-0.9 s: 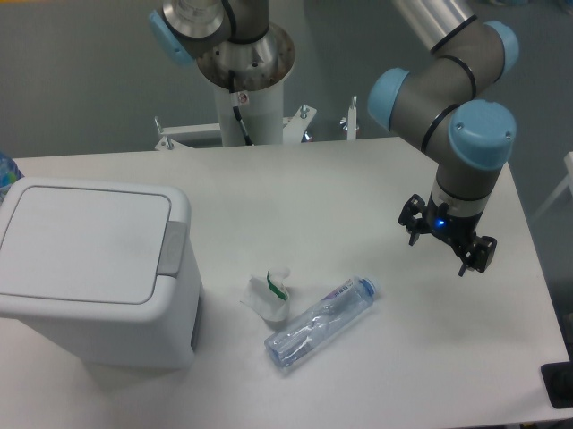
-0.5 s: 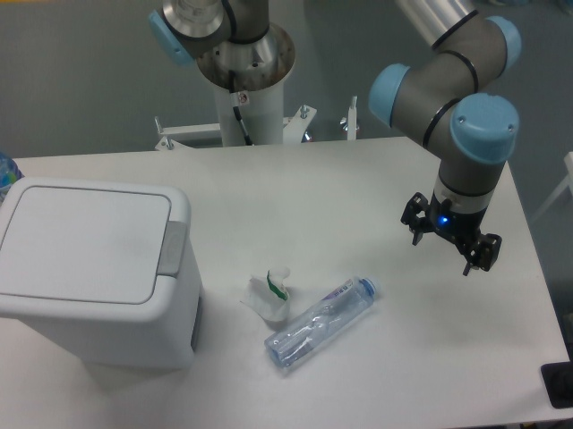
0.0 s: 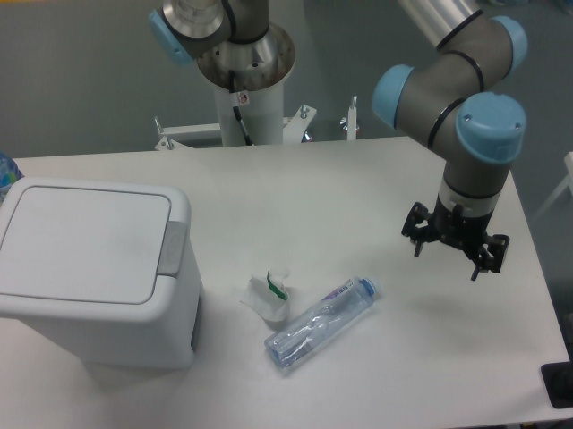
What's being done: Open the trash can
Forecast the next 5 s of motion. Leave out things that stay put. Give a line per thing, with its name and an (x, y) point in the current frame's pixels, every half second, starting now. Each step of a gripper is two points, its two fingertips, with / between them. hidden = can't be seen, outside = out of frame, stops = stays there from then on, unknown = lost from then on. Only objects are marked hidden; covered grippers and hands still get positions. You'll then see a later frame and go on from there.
white trash can lid: (82, 243) (82, 243) (82, 243) (82, 243) (82, 243) (82, 243) (82, 243) (82, 243) (82, 243) (82, 243) (34, 216)
gripper: (480, 274)/(427, 252) (448, 292)/(390, 280) (396, 298)/(336, 293) (329, 289)/(263, 283) (260, 263)/(190, 252) (246, 261)/(177, 250) (249, 259)/(183, 249) (250, 262)/(184, 252) (250, 261)/(185, 252) (256, 261)/(191, 253) (256, 261)/(191, 254)

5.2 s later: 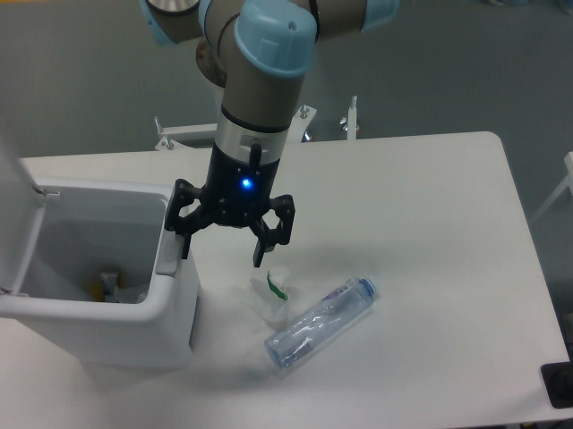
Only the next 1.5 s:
gripper: (256, 260)/(191, 253) (290, 262)/(224, 257) (397, 303)/(334, 299) (436, 303)/(375, 295)

